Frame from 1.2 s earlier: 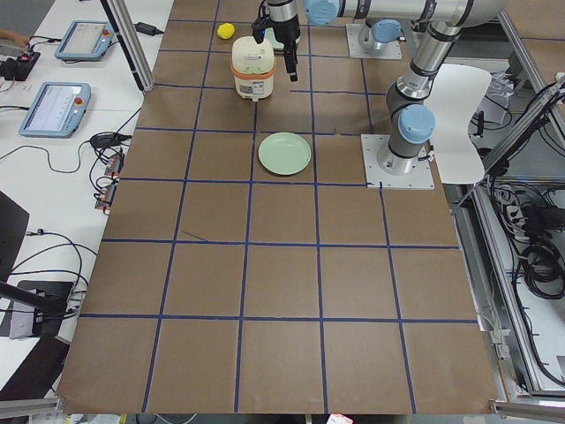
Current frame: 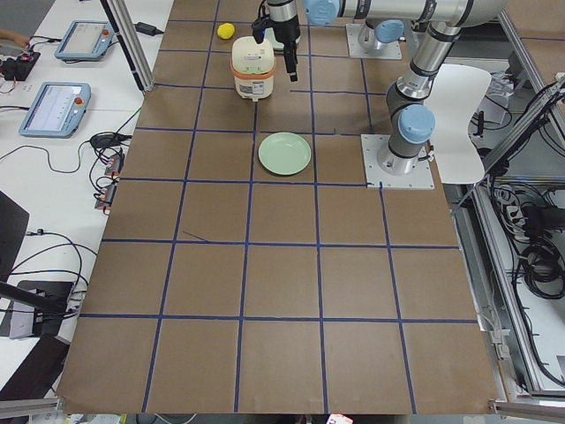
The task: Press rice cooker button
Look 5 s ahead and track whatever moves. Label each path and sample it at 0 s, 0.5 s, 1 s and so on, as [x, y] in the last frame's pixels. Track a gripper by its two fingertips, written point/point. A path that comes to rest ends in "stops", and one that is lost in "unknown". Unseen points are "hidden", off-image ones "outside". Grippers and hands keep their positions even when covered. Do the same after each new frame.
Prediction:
left gripper: outside outside [254, 19]/[256, 19] [250, 27]/[252, 27] [247, 33]/[249, 33] [247, 37]/[250, 37] [247, 39]/[250, 39] [248, 39]/[250, 39] [248, 40]/[251, 40] [247, 35]/[249, 35] [246, 31]/[248, 31]

